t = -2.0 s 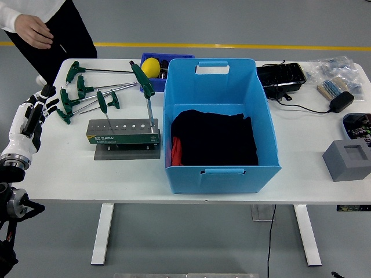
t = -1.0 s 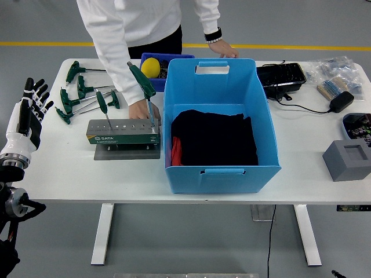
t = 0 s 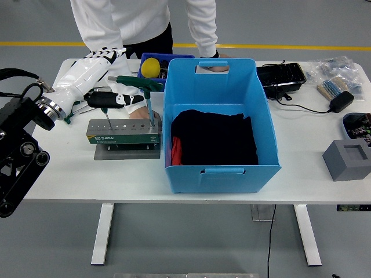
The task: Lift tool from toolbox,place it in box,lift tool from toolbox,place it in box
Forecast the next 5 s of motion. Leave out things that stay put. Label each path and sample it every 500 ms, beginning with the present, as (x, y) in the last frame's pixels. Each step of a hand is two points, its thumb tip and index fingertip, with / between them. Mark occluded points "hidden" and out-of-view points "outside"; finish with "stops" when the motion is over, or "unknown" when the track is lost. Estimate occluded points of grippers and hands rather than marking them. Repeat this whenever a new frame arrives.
large green T-handle hex key: (143, 95) (143, 95) (143, 95) (143, 95) (143, 95) (143, 95) (143, 95) (144, 93) (148, 82) (153, 62) (166, 51)
left robot hand: (143, 98)/(125, 50) (161, 106)/(155, 61) (163, 101)/(151, 70) (163, 101)/(147, 78) (164, 102)/(145, 80) (165, 103)/(144, 81) (165, 102)/(143, 82) (167, 98)/(144, 79) (168, 85)/(145, 64) (165, 63)/(150, 41) (183, 48)/(163, 27)
human hand on the left: (161, 122)/(151, 126) (161, 122)/(151, 126) (161, 122)/(151, 126) (161, 122)/(151, 126) (161, 122)/(151, 126) (161, 122)/(151, 126) (161, 122)/(151, 126) (161, 122)/(151, 126) (160, 121)/(150, 126) (152, 119)/(143, 125) (137, 119)/(129, 125)

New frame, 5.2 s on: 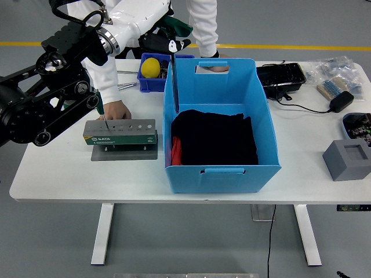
large green T-handle hex key: (172, 46) (207, 87) (226, 120) (235, 122) (214, 130) stops
left robot hand: (190, 42)/(169, 21) (224, 83)/(206, 65) (238, 122)/(230, 101) (246, 122)/(238, 101) (257, 117)/(252, 93) (249, 109)/(248, 79) (167, 65)/(151, 41) (132, 89)/(117, 65) (133, 133)/(128, 105) (123, 147)/(118, 123) (117, 143)/(108, 122)
right robot hand: (337, 272)/(350, 277) (339, 269)/(352, 277) (340, 269)/(353, 277) (341, 265)/(355, 277) (343, 264)/(355, 277) (343, 266)/(356, 277) (342, 270)/(355, 277) (339, 272)/(351, 277) stops

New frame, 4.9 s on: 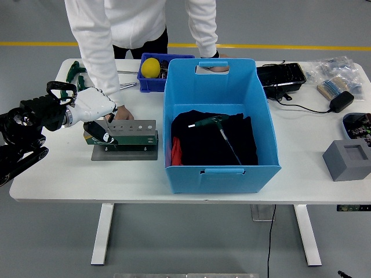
small green T-handle hex key: (101, 111) (101, 111) (101, 111) (100, 112) (100, 113) (101, 114) (103, 111) (108, 103) (117, 93) (149, 78) (189, 103)
grey and green metal tool rack: (121, 139) (121, 139) (120, 140) (119, 142) (119, 144) (121, 144) (124, 143) (126, 143) stops
left robot hand: (118, 143)/(110, 122) (114, 145)/(103, 124) (114, 144)/(100, 124) (115, 143)/(98, 124) (115, 142)/(97, 123) (115, 137)/(98, 120) (119, 123)/(100, 111) (128, 110)/(105, 97) (138, 95)/(111, 81) (173, 79)/(143, 64) (211, 104)/(184, 90)
human hand on the left: (133, 120)/(125, 126) (133, 120)/(125, 125) (126, 117)/(118, 120) (111, 97)/(102, 97) (74, 50)/(61, 56) (72, 28)/(64, 30) (80, 25)/(77, 28) (66, 8)/(63, 10) outside outside outside
human hand on the right: (210, 70)/(224, 72) (210, 70)/(224, 72) (210, 70)/(224, 72) (211, 69)/(225, 70) (212, 61)/(226, 62) (205, 46)/(212, 49) (181, 35)/(189, 36) (137, 41)/(144, 42) (72, 27)/(79, 29) outside outside

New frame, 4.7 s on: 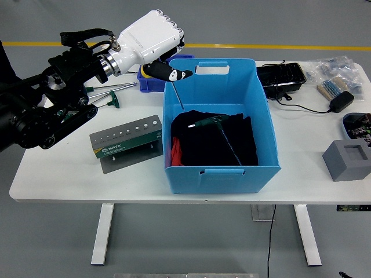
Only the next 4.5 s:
small green T-handle hex key: (168, 74) (202, 122) (225, 126) (239, 141) (250, 154) stops
left robot hand: (192, 74)/(162, 59) (223, 125)/(198, 110) (249, 128)/(223, 112) (242, 125)/(230, 106) (232, 117)/(230, 96) (199, 89)/(191, 72) (137, 68)/(133, 67) (90, 66)/(100, 73) (55, 77)/(72, 85) (51, 77)/(69, 86)
right robot hand: (340, 273)/(350, 277) (341, 269)/(354, 277) (341, 267)/(355, 277) (343, 266)/(356, 277) (344, 265)/(356, 277) (343, 267)/(356, 277) (342, 269)/(355, 277) (340, 271)/(352, 277) stops

